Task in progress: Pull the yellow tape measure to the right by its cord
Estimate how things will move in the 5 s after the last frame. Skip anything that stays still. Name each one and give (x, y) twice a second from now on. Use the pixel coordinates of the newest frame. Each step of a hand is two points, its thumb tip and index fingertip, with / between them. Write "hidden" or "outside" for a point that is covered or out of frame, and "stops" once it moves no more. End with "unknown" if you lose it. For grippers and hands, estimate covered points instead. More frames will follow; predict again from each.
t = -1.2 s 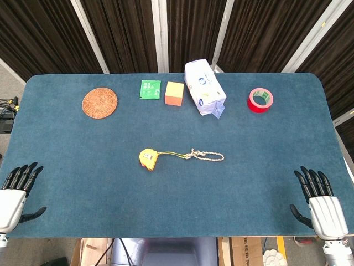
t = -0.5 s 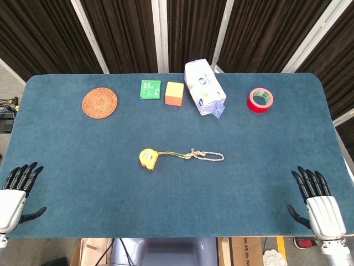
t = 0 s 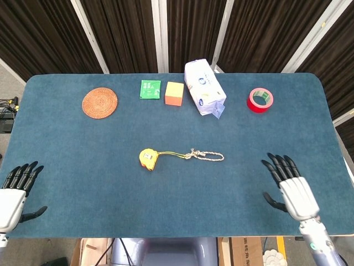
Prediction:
yellow tape measure with cord: (148, 159) (148, 159) (148, 159) (148, 159) (148, 159) (148, 159) (148, 159) (148, 159) (148, 159) (151, 159) (171, 159)
right robot hand: (264, 193)/(262, 161) (224, 177)/(220, 159) (209, 168)/(206, 157) (211, 164)/(208, 156) (214, 163)/(213, 156) (217, 161)/(216, 156) (219, 161)/(218, 156) (219, 160)/(218, 157) (219, 160)/(218, 157) (228, 159)/(228, 155) (251, 151)/(252, 147)

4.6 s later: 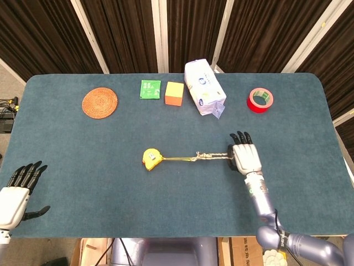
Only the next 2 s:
yellow tape measure with cord: (152, 158) (176, 160) (210, 158) (242, 154) (250, 153)
right robot hand: (231, 158)/(230, 155) (257, 149)/(257, 145) (291, 140)/(293, 136) (325, 128)/(327, 125) (326, 133)/(335, 120)

